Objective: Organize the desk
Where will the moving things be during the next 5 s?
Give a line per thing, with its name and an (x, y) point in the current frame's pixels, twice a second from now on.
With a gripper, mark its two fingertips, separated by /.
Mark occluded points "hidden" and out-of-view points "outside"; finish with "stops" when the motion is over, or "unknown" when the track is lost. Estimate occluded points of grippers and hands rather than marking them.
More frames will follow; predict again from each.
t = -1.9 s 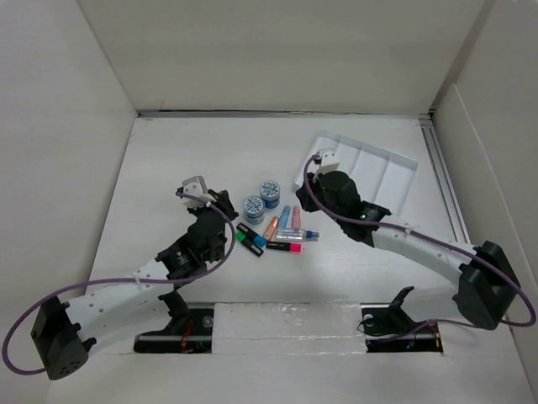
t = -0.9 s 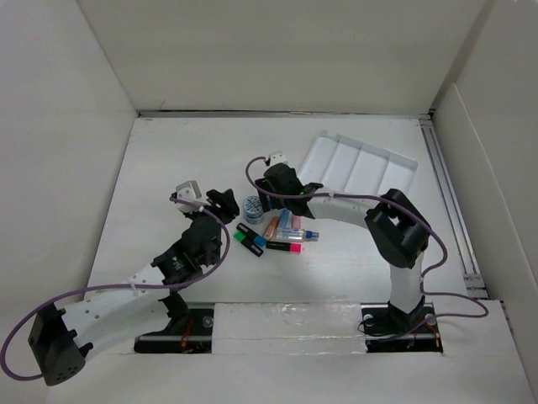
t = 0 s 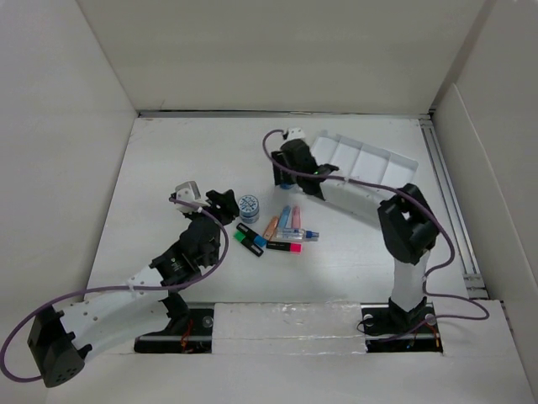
blue jar with patterned lid: (287, 178) (329, 153) (351, 144) (350, 147) (349, 149) (349, 149) (349, 149) hidden hidden hidden (349, 149)
blue jar with patterned lid: (249, 209) (249, 209) (249, 209) (249, 209) (249, 209) (251, 208) (254, 207) (322, 172) (338, 174) stops
robot's left gripper: (215, 196)/(230, 190) (215, 196)/(230, 190) (215, 196)/(229, 190) (213, 197)/(231, 190) (196, 202)/(212, 191) (195, 208)/(212, 196) (196, 206)/(213, 195) (200, 206)/(218, 195) (201, 206)/(219, 195) stops
robot's right gripper: (278, 173)/(296, 170) (344, 142)/(362, 146) (346, 136)/(363, 141) (343, 136)/(364, 142) (272, 178)/(286, 174) (236, 211)/(257, 199) (244, 201)/(261, 194) (329, 147)/(346, 152) (329, 163)/(352, 171) (293, 182)/(295, 182) (280, 242)/(300, 233)

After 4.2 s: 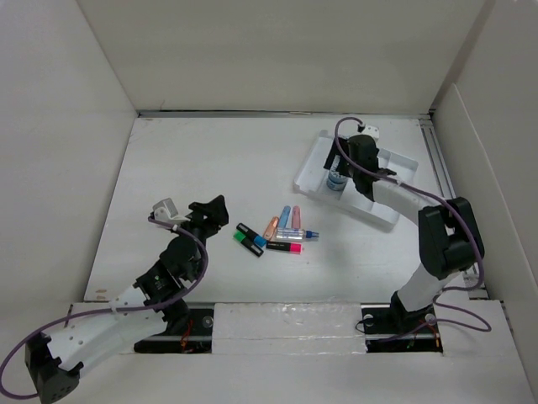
clear bottle with blue cap: (297, 235) (297, 235) (297, 235) (297, 235) (297, 235) (294, 235) (290, 230) (288, 216) hidden hidden hidden
small pastel blue cutter: (284, 217) (284, 217) (284, 217) hidden hidden (284, 215) hidden (290, 203) (290, 203) hidden hidden
robot's left gripper: (202, 206)/(221, 195) (202, 205)/(222, 195) (203, 205)/(223, 195) (204, 205)/(224, 195) (204, 205)/(224, 195) (206, 205)/(226, 195) (206, 205)/(226, 195) (206, 205)/(227, 195) (212, 203)/(234, 195) stops
robot's right gripper: (328, 159)/(350, 165) (277, 218)/(294, 212) (280, 242)/(301, 233) (280, 233)/(300, 224) (277, 234)/(298, 223) (286, 239)/(297, 234) (284, 241)/(291, 237) (288, 214)/(297, 211) (308, 150)/(316, 154) (315, 152)/(323, 159) (306, 154)/(306, 154)

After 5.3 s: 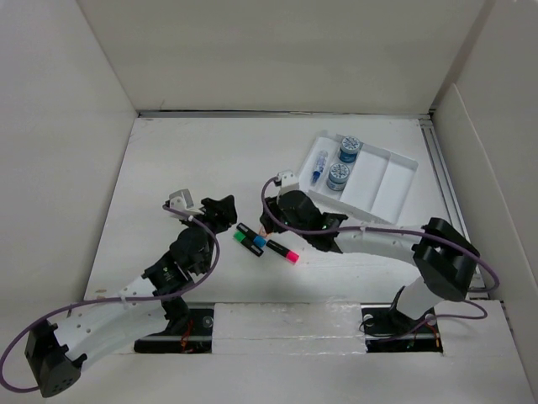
black highlighter with pink cap: (282, 251) (280, 251) (279, 252) (363, 181) (392, 186) (390, 193) (388, 197) (388, 197) (388, 197) (388, 197) hidden
black highlighter with green cap: (249, 244) (249, 244) (249, 244) (249, 244) (249, 244) (249, 244) (249, 244) (247, 247) (245, 248) (270, 233) (374, 183)
robot's left gripper: (215, 201)/(230, 195) (215, 202)/(231, 196) (213, 201)/(230, 194) (217, 201)/(233, 195) (218, 201)/(234, 196) (216, 202)/(235, 195) (205, 202)/(222, 192) (194, 204)/(209, 193) (195, 204)/(210, 194) (196, 204)/(211, 194) (207, 205)/(226, 196)
robot's right gripper: (260, 218)/(273, 213) (272, 247)/(286, 240) (273, 250)/(278, 248) (361, 163)/(366, 166) (393, 182)/(397, 187) (386, 172)/(386, 172) (259, 230)/(268, 226) (241, 238)/(247, 234) (242, 253)/(251, 247) (257, 231)/(262, 228) (379, 185)/(383, 190)

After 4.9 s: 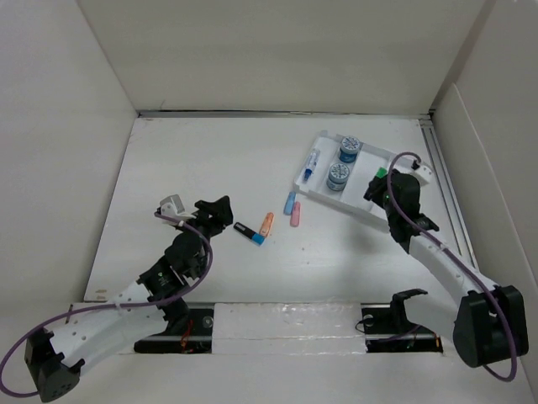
black highlighter with green cap: (374, 183) hidden hidden (378, 205) (378, 205) (378, 205) hidden (378, 205) stops
black highlighter with blue cap: (249, 233) (249, 233) (249, 233) (249, 233) (248, 235) (250, 237) (343, 187) (391, 188) (389, 201) stops
robot's left gripper: (207, 205)/(225, 196) (208, 204)/(226, 195) (205, 203)/(223, 194) (197, 202)/(203, 197) (194, 204)/(205, 195) (194, 204)/(206, 195) (213, 202)/(235, 193) (222, 198)/(245, 192) stops
robot's right gripper: (369, 182)/(374, 185) (389, 190)/(399, 202) (330, 187)/(330, 187) (243, 218)/(257, 211) (244, 237)/(254, 230) (246, 241)/(251, 238) (325, 173)/(330, 175) (394, 188)/(398, 192) (390, 183)/(391, 185) (293, 208)/(302, 209) (291, 216)/(303, 216)

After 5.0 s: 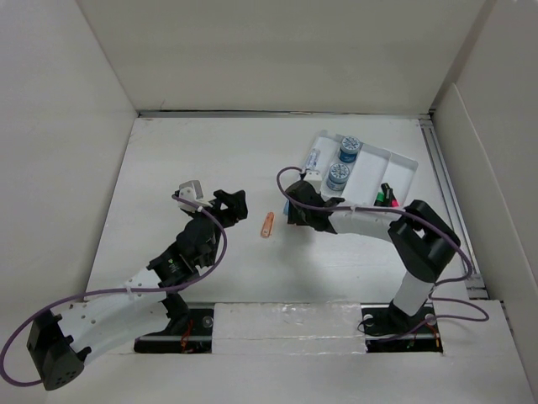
small pastel orange cutter: (267, 225) (267, 225) (267, 225) (267, 225) hidden hidden hidden hidden hidden (365, 198) (365, 198)
small pastel blue cutter: (290, 203) (270, 202) (270, 202) (270, 202) hidden hidden hidden (270, 202) (270, 202) hidden (270, 202)
robot's left gripper: (220, 197)/(242, 190) (220, 197)/(242, 190) (236, 202)/(253, 199) (251, 203)/(271, 202) (260, 218)/(274, 218) (259, 225)/(273, 226) (267, 226)/(273, 226) (332, 183)/(338, 184) (370, 183)/(379, 186) (333, 186)/(350, 190) (255, 196)/(272, 191)
robot's right gripper: (291, 216)/(303, 217) (295, 218)/(301, 218) (350, 180)/(355, 183) (350, 180)/(365, 191) (345, 183)/(347, 183) (341, 190)/(350, 191) (348, 188)/(356, 190) (377, 187)/(378, 188) (386, 190)/(390, 192) (384, 192)/(385, 192) (354, 191)/(362, 194)

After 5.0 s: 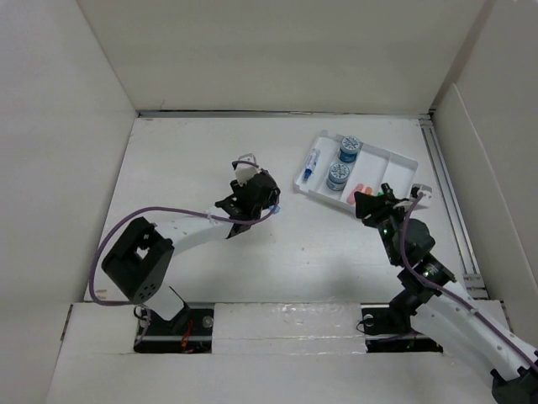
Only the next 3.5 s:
small pastel blue cutter: (270, 202) hidden hidden hidden hidden hidden (367, 191) (369, 194)
robot's left gripper: (255, 196)/(272, 191) (264, 199)/(279, 195) (266, 203)/(279, 201) (268, 204)/(274, 203) (271, 201)/(277, 200) (332, 176)/(339, 176) (360, 179)/(376, 182) (339, 175)/(361, 181)
robot's right gripper: (355, 191)/(363, 194) (347, 191)/(356, 193) (345, 191)/(355, 193) (345, 191)/(355, 193) (348, 190)/(358, 191) (364, 186)/(373, 188) (367, 187)/(375, 189) (373, 189)/(373, 189)

